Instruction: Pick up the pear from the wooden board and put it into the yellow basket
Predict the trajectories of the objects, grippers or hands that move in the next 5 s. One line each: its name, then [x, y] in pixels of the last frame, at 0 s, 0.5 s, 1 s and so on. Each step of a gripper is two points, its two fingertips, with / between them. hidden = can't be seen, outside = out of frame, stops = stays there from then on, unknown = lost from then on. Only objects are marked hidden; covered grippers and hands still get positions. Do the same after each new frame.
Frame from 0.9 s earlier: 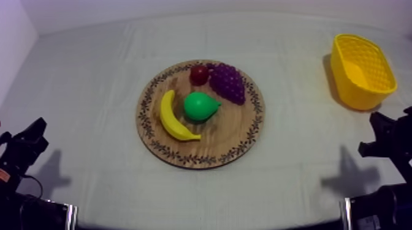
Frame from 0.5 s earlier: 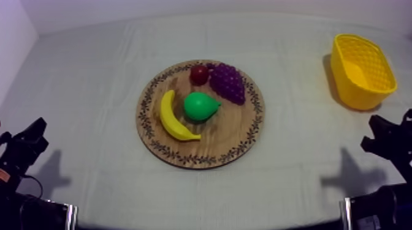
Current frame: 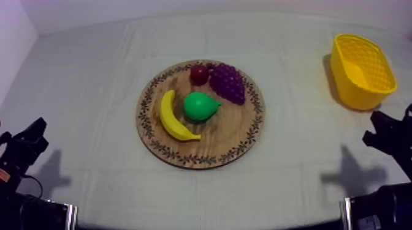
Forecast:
green pear: [201, 107] [201, 107] [201, 107] [201, 107] [201, 107] [201, 107] [201, 107] [200, 107] [200, 108] [203, 97] hidden
robot's right gripper: [374, 112]/[375, 112] [390, 63]/[390, 63] outside [297, 2]/[297, 2] [251, 55]/[255, 45] [223, 96]/[230, 66] [206, 104]/[213, 70] [198, 118]/[204, 86] [196, 123]/[200, 96] [200, 90]/[208, 64] outside

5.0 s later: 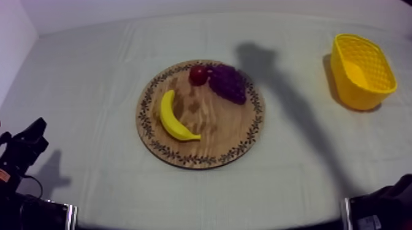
green pear: hidden hidden [372, 51] [371, 52] [368, 52] [359, 59] [351, 67] stops
robot's right gripper: outside [359, 3]/[382, 5] [360, 36]/[382, 41] [347, 45]/[370, 49] [346, 42]/[370, 45] [342, 47]/[369, 50] [354, 45]/[367, 47] [363, 47]/[363, 47] [373, 89]/[374, 89] [370, 113]/[374, 112] [362, 116]/[370, 114]

